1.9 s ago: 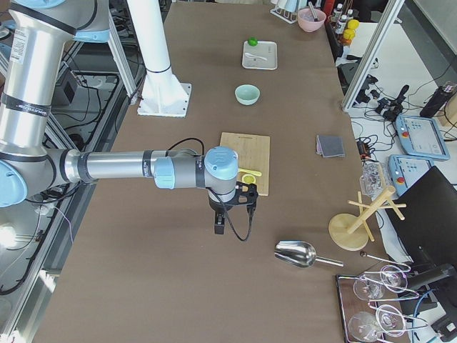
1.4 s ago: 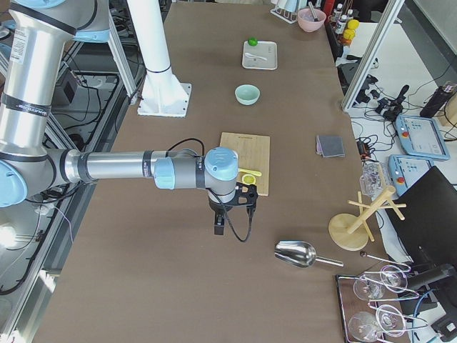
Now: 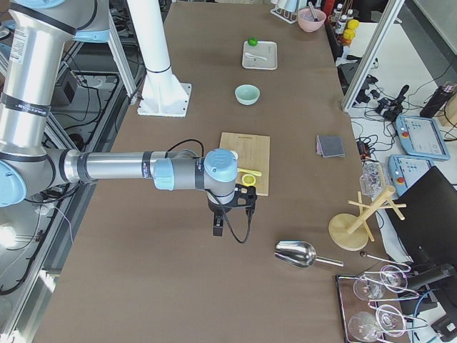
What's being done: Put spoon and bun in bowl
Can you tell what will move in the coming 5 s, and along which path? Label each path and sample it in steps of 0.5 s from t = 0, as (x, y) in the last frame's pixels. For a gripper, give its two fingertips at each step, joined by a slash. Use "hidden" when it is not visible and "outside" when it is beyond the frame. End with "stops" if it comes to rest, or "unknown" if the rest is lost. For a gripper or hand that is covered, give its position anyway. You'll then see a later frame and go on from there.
robot's left gripper: outside outside outside outside (264, 4)/(260, 9) (266, 22)/(263, 28) (265, 36)/(263, 43) (263, 44)/(260, 51) (261, 51)/(258, 58) (260, 55)/(259, 60) (260, 55)/(259, 56)
robot's right gripper: (222, 208)/(219, 232) (222, 208)/(219, 232) (222, 208)/(219, 232) (225, 203)/(223, 227) (240, 187)/(241, 210) (243, 177)/(244, 200) (249, 162)/(250, 184) (251, 152)/(252, 172) (251, 146)/(252, 165) stops

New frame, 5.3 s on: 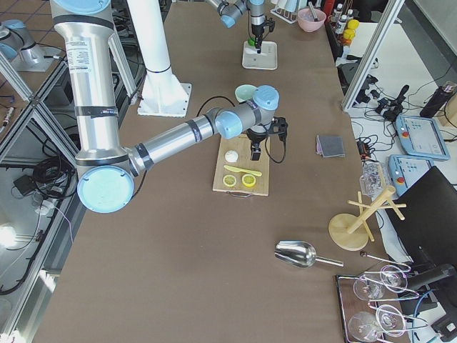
white spoon: (256, 56) (261, 56) (262, 60) (260, 66) (258, 73) (256, 76) (254, 80) (249, 86) (249, 88) (250, 91) (251, 94)
white bun: (231, 156) (231, 156) (231, 156) (231, 156) (231, 156) (232, 154) (236, 148) (240, 141) (241, 133) (242, 118) (243, 102)
robot's left gripper: (259, 53)/(259, 53) (265, 53)/(265, 54) (272, 60)/(272, 61) (272, 65)/(272, 65) (264, 74)/(264, 75) (262, 76)/(262, 77) (259, 80)/(259, 81) (254, 85)/(254, 86) (254, 86)/(254, 87) (259, 80)/(261, 86) (269, 66)/(271, 73)
robot's right gripper: (251, 140)/(253, 159) (251, 130)/(252, 146) (244, 126)/(245, 142) (236, 142)/(237, 157) (232, 146)/(233, 160) (232, 152)/(232, 155) (236, 144)/(236, 146) (240, 138)/(240, 139) (241, 135)/(241, 136) (242, 122)/(242, 123) (243, 101)/(243, 102)

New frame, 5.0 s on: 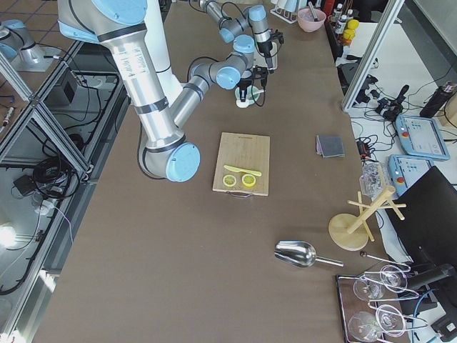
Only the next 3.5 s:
white bun: (243, 102) (247, 92) (248, 91) (246, 96) stops
robot's left gripper: (270, 66)/(271, 73) (278, 43)/(279, 51) (280, 36)/(280, 44) (280, 36)/(280, 44) (275, 36)/(274, 43) (275, 16)/(272, 24) outside/(268, 2) outside
robot's right gripper: (243, 100)/(243, 101) (248, 87)/(248, 88) (248, 86)/(248, 87) (248, 84)/(248, 88) (251, 73)/(249, 86) (254, 93)/(257, 109) (255, 139)/(262, 157) (260, 188)/(266, 210)

